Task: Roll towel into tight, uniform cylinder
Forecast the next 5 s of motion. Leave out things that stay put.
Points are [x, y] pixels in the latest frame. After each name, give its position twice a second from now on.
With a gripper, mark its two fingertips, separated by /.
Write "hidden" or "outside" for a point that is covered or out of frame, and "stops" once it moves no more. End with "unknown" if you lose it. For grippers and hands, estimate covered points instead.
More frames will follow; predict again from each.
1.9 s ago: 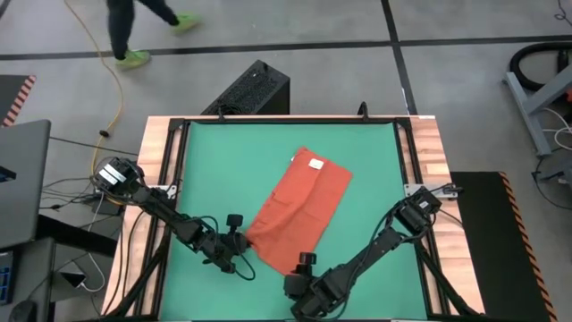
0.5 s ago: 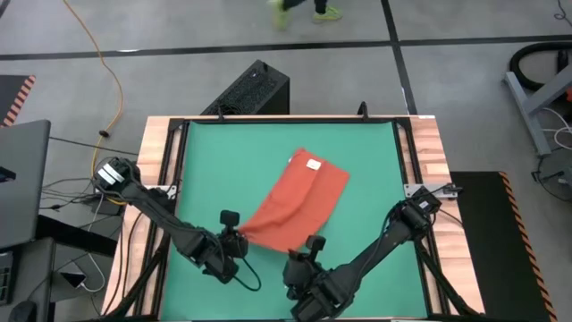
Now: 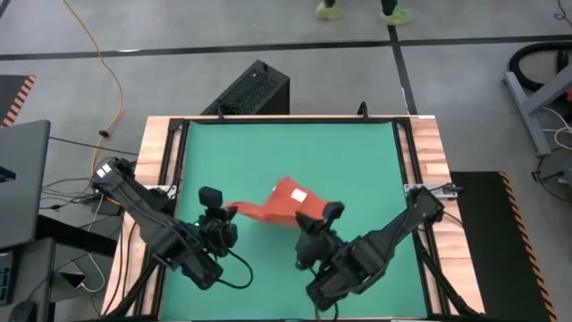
orange towel: [282, 205] [281, 187] [281, 146] [273, 103] [267, 130] [276, 182] [277, 207] [278, 210] stops
robot's left gripper: [239, 210]/[239, 210] [238, 163]/[238, 163] [241, 102]/[241, 102] [237, 52]/[237, 52] [236, 119]/[236, 119] [241, 193]/[241, 193] [240, 256]/[240, 256] [242, 243]/[242, 243] [246, 239]/[246, 239] [247, 239]/[247, 239] [244, 235]/[244, 236]
robot's right gripper: [297, 215]/[298, 214] [314, 156]/[314, 156] [307, 97]/[307, 97] [306, 60]/[306, 60] [294, 123]/[294, 123] [293, 217]/[293, 217] [298, 261]/[298, 261] [303, 256]/[303, 256] [309, 251]/[309, 251] stops

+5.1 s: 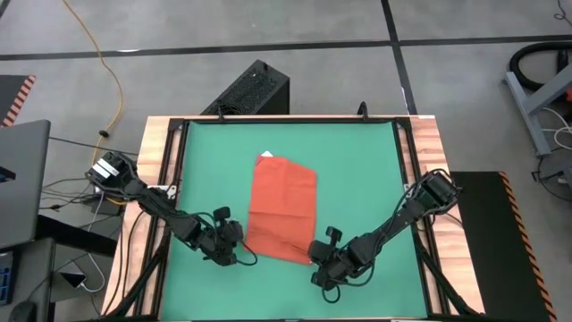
robot's left gripper: [243, 234]/[244, 236] [244, 241]/[244, 246] [243, 241]/[244, 244] [253, 246]/[253, 246] [250, 242]/[250, 242] [255, 241]/[255, 241] [253, 245]/[253, 245] stops
robot's right gripper: [310, 254]/[310, 254] [304, 249]/[304, 249] [302, 247]/[302, 247] [302, 247]/[302, 247] [302, 247]/[302, 247] [302, 247]/[302, 247] [310, 246]/[311, 245] [309, 245]/[312, 237] [305, 260]/[308, 249] [298, 261]/[300, 247] [308, 255]/[311, 242]

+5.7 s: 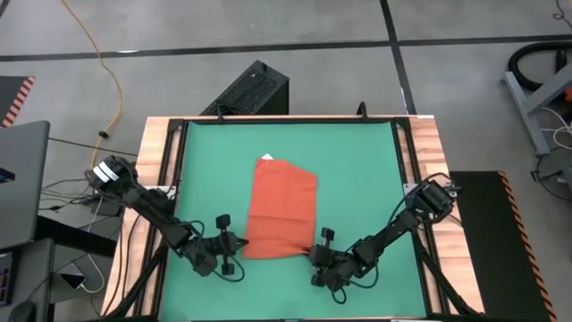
orange towel: [281, 210] [278, 214] [275, 217] stops
robot's left gripper: [250, 243]/[250, 243] [253, 247]/[253, 247] [250, 260]/[250, 260] [247, 269]/[247, 269] [246, 271]/[246, 271] [254, 275]/[254, 275] [259, 280]/[257, 285] [263, 268]/[260, 278] [259, 265]/[258, 269] stops
robot's right gripper: [307, 251]/[307, 250] [307, 253]/[308, 252] [312, 262]/[312, 261] [304, 259]/[304, 259] [309, 252]/[310, 252] [308, 250]/[309, 250] [308, 251]/[308, 250] [308, 251]/[308, 251] [307, 250]/[308, 250] [308, 251]/[308, 251] [310, 256]/[310, 256]

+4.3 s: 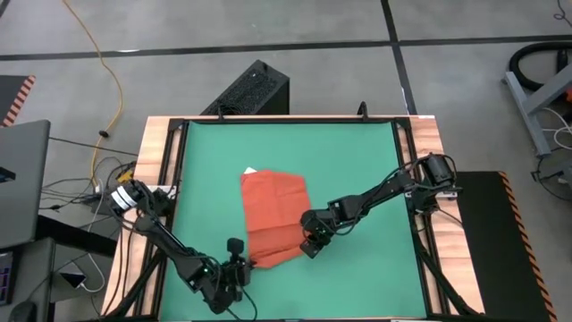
robot's left gripper: [258, 265]/[258, 265] [259, 269]/[259, 269] [259, 266]/[259, 266] [253, 255]/[253, 255] [250, 254]/[250, 254] [249, 256]/[249, 256] [249, 257]/[249, 257] [249, 258]/[249, 258] [247, 249]/[248, 253] [245, 256]/[245, 259] [256, 266]/[256, 266]
robot's right gripper: [308, 251]/[308, 250] [309, 254]/[309, 253] [310, 257]/[311, 257] [311, 259]/[311, 258] [308, 255]/[309, 253] [310, 246]/[313, 240] [304, 245]/[305, 239] [302, 253]/[303, 247] stops

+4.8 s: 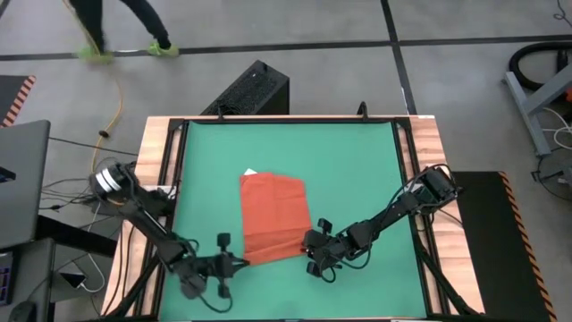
robot's left gripper: [251, 264]/[251, 264] [254, 255]/[254, 255] [252, 250]/[252, 250] [253, 248]/[253, 248] [253, 247]/[253, 247] [252, 246]/[252, 246] [255, 248]/[255, 248] [249, 272]/[249, 273] [254, 273]/[252, 279] [253, 249]/[251, 259] [249, 247]/[248, 249]
robot's right gripper: [304, 254]/[305, 249] [304, 254]/[305, 249] [303, 253]/[305, 247] [303, 250]/[304, 243] [307, 261]/[305, 252] [309, 254]/[307, 240] [312, 244]/[312, 239] stops

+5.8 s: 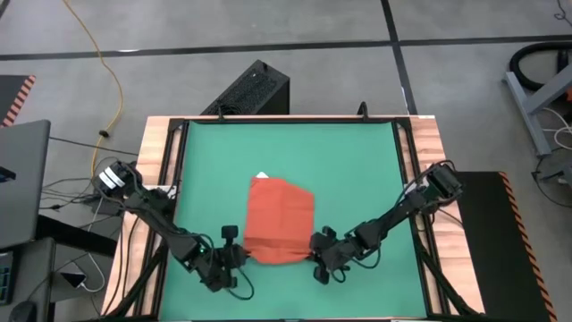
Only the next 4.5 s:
orange towel: [279, 221] [283, 221] [286, 222] [290, 222] [291, 221] stops
robot's left gripper: [252, 255]/[252, 255] [253, 252]/[253, 252] [255, 247]/[255, 247] [258, 239]/[258, 239] [260, 243]/[260, 243] [259, 243]/[259, 243] [263, 249]/[263, 249] [265, 248]/[265, 248] [265, 248]/[264, 250] [259, 245]/[256, 254]
robot's right gripper: [306, 260]/[306, 260] [306, 262]/[306, 262] [314, 260]/[314, 259] [318, 256]/[319, 255] [320, 257]/[321, 256] [319, 259]/[322, 253] [321, 255]/[324, 249] [310, 254]/[312, 247] stops

